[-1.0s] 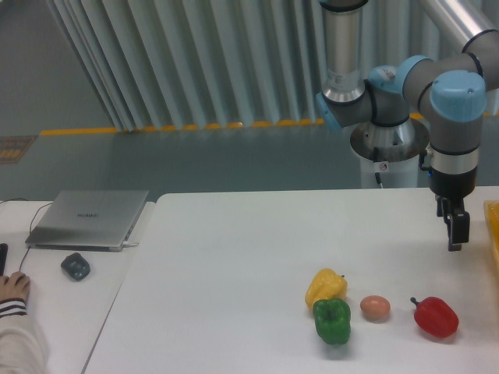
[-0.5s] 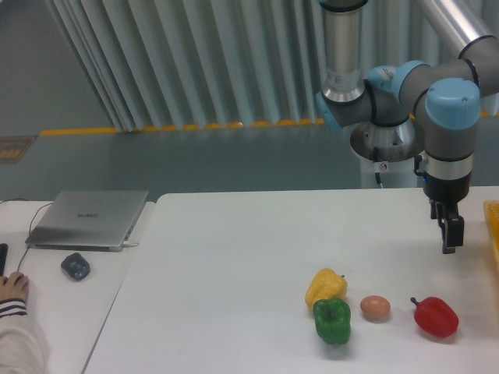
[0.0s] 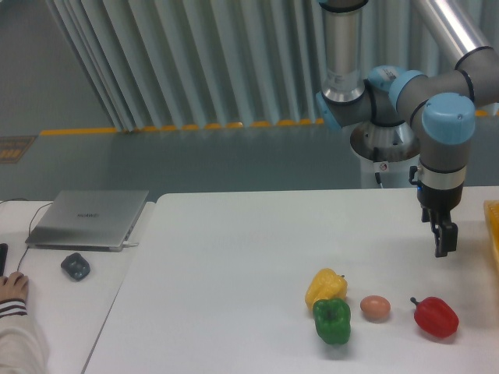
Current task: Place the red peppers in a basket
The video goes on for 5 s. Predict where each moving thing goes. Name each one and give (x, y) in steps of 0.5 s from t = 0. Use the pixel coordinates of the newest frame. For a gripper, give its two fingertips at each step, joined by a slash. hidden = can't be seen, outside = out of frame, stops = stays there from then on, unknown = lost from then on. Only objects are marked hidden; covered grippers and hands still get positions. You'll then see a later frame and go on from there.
red bell pepper: (436, 317) (436, 317) (436, 317) (436, 317) (436, 317) (436, 317) (436, 317) (436, 317) (438, 315) (440, 310) (447, 291)
gripper: (439, 254)/(427, 222) (446, 257)/(423, 227) (434, 273)/(406, 245) (429, 285)/(408, 254) (444, 308)/(445, 272) (442, 323)/(444, 286) (434, 328)/(437, 291) (433, 329)/(435, 292) (431, 326)/(434, 295) (436, 318)/(436, 299) (441, 298)/(441, 279)

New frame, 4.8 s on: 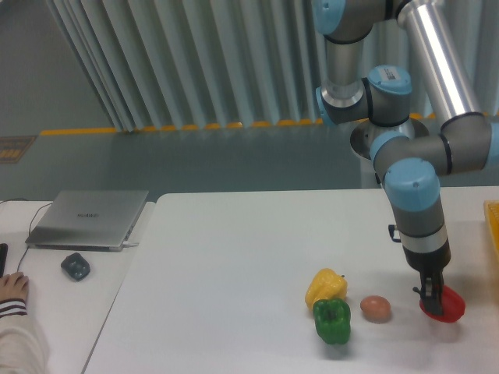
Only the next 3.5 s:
red bell pepper: (442, 303) (457, 268) hidden hidden hidden hidden hidden hidden
gripper: (438, 310)/(438, 291) (452, 271)/(451, 252) (497, 251)/(497, 232) outside outside outside outside outside

